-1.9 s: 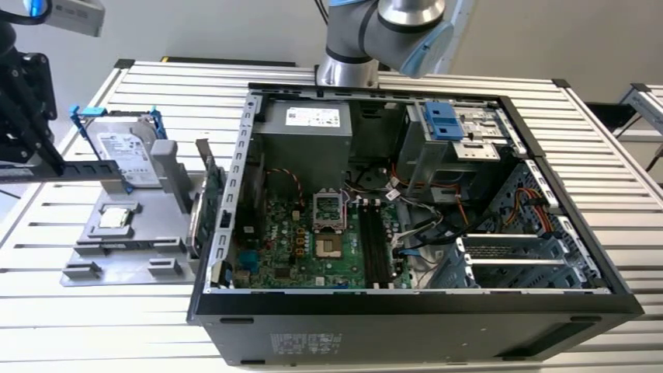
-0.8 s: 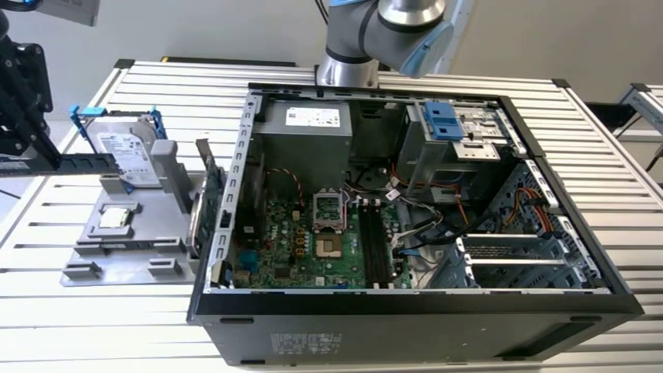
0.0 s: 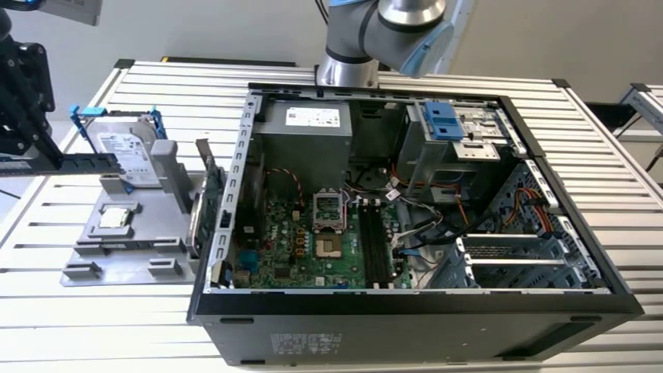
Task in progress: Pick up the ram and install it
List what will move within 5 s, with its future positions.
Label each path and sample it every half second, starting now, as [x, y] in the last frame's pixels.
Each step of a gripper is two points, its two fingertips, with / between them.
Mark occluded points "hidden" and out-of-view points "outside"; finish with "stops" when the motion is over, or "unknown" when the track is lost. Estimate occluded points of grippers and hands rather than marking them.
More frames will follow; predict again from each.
RAM stick: [45, 165] [51, 165] [58, 165] [64, 165] [71, 165] [78, 165] [84, 165] [91, 165] [97, 165] [103, 165] [110, 165]
gripper: [53, 164]/[53, 164] [60, 164]/[60, 164] [67, 164]/[67, 164] [74, 164]/[74, 164] [80, 164]/[80, 164] [86, 164]/[86, 164] [92, 164]/[92, 164] [97, 164]/[97, 164] [103, 164]/[103, 164] [111, 164]/[111, 164] [119, 164]/[119, 164]

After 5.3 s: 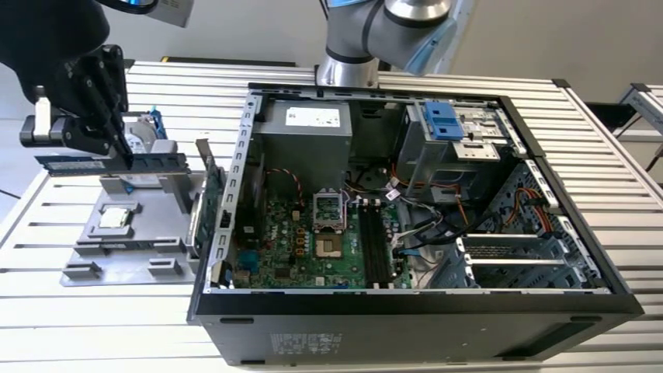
RAM stick: [114, 165] [122, 165] [129, 165] [135, 165] [141, 165] [147, 165] [153, 165] [159, 165] [165, 165] [171, 165] [176, 165]
gripper: [124, 164]/[124, 164] [131, 164]/[131, 164] [138, 164]/[138, 164] [145, 164]/[145, 164] [151, 164]/[151, 164] [157, 164]/[157, 164] [163, 164]/[163, 164] [168, 164]/[168, 164] [174, 164]/[174, 164] [179, 164]/[179, 164] [185, 164]/[185, 164]

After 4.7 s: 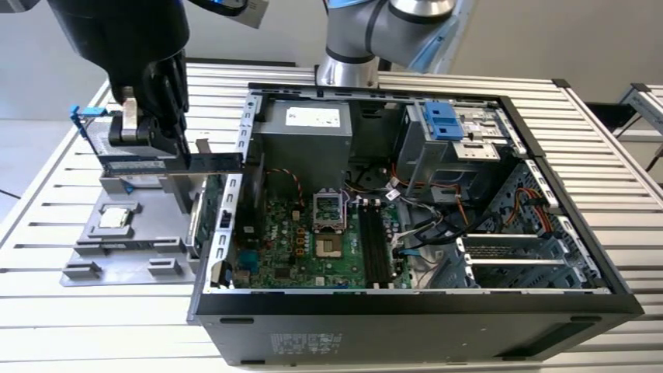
RAM stick: [172, 165] [178, 165] [184, 165] [191, 165] [196, 165] [202, 165] [211, 165] [218, 164] [225, 164] [230, 164] [235, 164]
gripper: [181, 164]/[181, 164] [187, 164]/[187, 164] [192, 164]/[192, 164] [198, 164]/[198, 164] [203, 164]/[203, 164] [210, 164]/[210, 164] [218, 164]/[218, 164] [225, 164]/[225, 164] [232, 164]/[232, 164] [237, 164]/[237, 164] [242, 164]/[242, 164]

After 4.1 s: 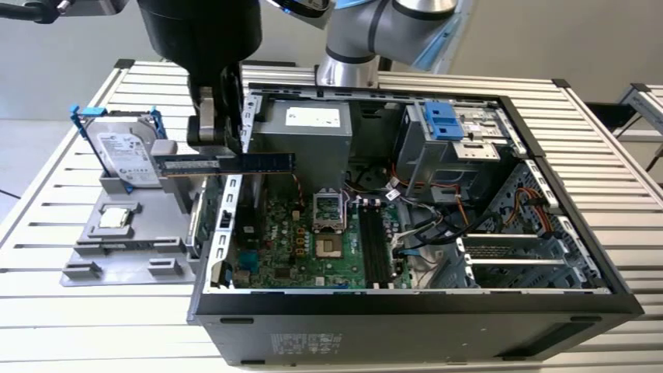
RAM stick: [227, 164] [231, 164] [236, 164] [240, 164] [245, 164] [249, 164] [254, 164] [259, 164] [263, 164] [269, 164] [275, 164]
gripper: [233, 164]/[233, 164] [238, 164]/[238, 164] [243, 164]/[243, 164] [247, 163]/[247, 163] [252, 163]/[252, 163] [256, 163]/[256, 163] [261, 163]/[261, 163] [265, 163]/[265, 163] [269, 163]/[269, 163] [275, 163]/[275, 163] [282, 163]/[282, 163]

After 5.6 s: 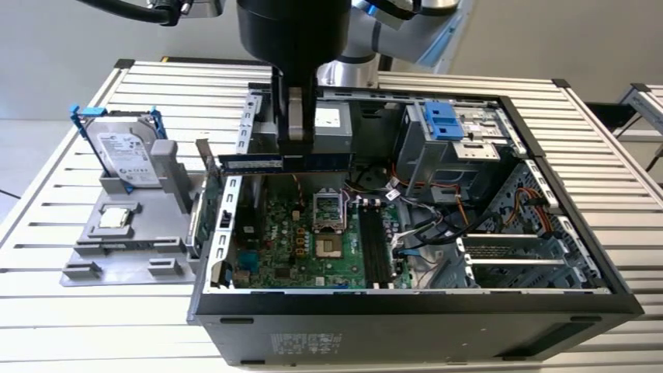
RAM stick: [286, 164] [296, 164] [306, 164] [315, 164] [323, 164] [328, 164] [334, 164] [339, 164] [346, 164] [354, 164] [362, 164]
gripper: [293, 163]/[293, 163] [304, 164]/[304, 164] [314, 164]/[314, 164] [323, 164]/[323, 164] [332, 164]/[332, 164] [337, 164]/[337, 164] [341, 164]/[341, 164] [345, 164]/[345, 164] [350, 164]/[350, 164] [360, 164]/[360, 164] [369, 165]/[369, 165]

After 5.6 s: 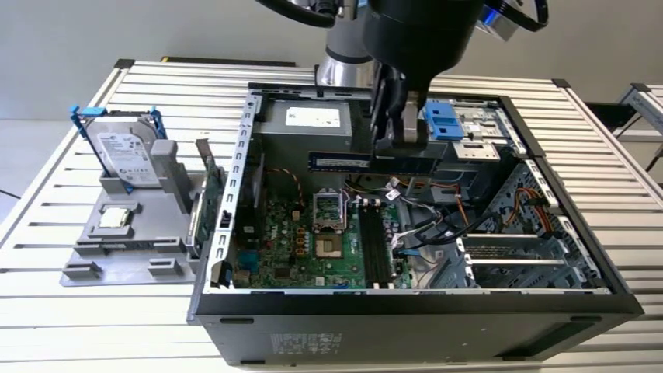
RAM stick: [372, 164] [379, 164] [386, 164] [393, 164] [399, 164] [402, 164] stops
gripper: [378, 165]/[378, 165] [385, 165]/[385, 165] [391, 165]/[391, 165] [397, 165]/[397, 165] [404, 165]/[404, 165] [408, 165]/[408, 165] stops

